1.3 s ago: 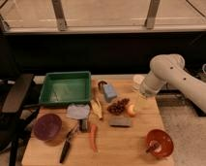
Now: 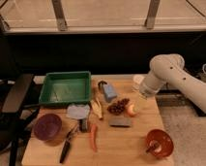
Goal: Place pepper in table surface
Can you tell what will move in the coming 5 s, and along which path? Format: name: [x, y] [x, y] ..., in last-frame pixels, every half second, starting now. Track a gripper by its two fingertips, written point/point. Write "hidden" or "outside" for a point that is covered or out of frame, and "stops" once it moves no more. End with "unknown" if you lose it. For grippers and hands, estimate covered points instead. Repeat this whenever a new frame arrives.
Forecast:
robot's right gripper: [135, 112]/[139, 94] [135, 112]/[139, 94] [135, 112]/[139, 93] [122, 114]/[125, 95] [100, 119]/[108, 102] [92, 122]/[104, 106] [90, 126]/[103, 110] [89, 133]/[103, 117] [87, 140]/[101, 125] [83, 143]/[95, 131] [88, 139]/[91, 136]

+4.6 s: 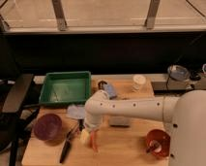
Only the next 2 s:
long red pepper: [93, 138] [94, 140] [98, 129] [103, 125] [107, 122]
robot's right gripper: [84, 143]/[94, 132] [89, 138]/[91, 136] [95, 126]/[96, 125] [104, 112]/[104, 111] [104, 119]/[106, 117]

